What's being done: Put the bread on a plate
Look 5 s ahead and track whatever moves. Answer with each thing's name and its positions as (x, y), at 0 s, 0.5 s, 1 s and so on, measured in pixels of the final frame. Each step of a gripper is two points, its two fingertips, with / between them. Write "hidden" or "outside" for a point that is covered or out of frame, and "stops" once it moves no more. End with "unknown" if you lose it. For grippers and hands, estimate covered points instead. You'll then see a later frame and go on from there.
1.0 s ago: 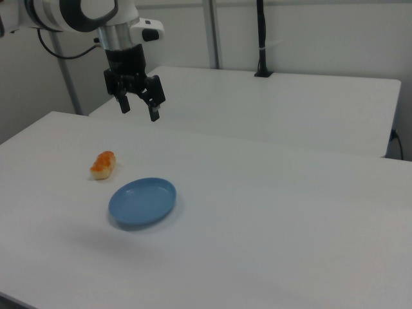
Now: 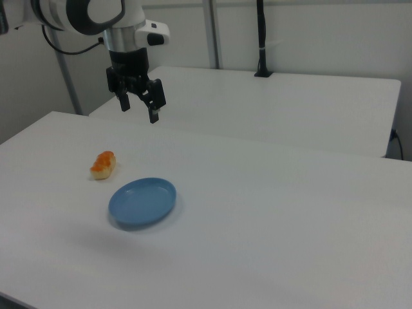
bread roll with orange top: (103, 165) (103, 165) (103, 165) (103, 165) (103, 165) (103, 165) (102, 165) (108, 139) (113, 112) (125, 140) (140, 182)
gripper: (153, 122)/(127, 111) (148, 121)/(121, 111) (120, 123)/(93, 117) (114, 146)/(88, 143) (115, 158)/(92, 157) (117, 163)/(96, 161) (108, 163)/(98, 162) (108, 133)/(99, 132) (116, 104)/(105, 103) (147, 146)/(135, 145) (151, 187)/(138, 186)

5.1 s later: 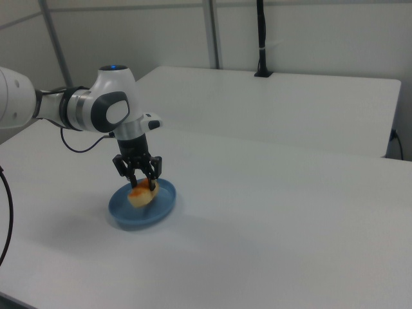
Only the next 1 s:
gripper: (152, 189)/(136, 188) (157, 176)/(131, 173) (143, 136)/(116, 130)

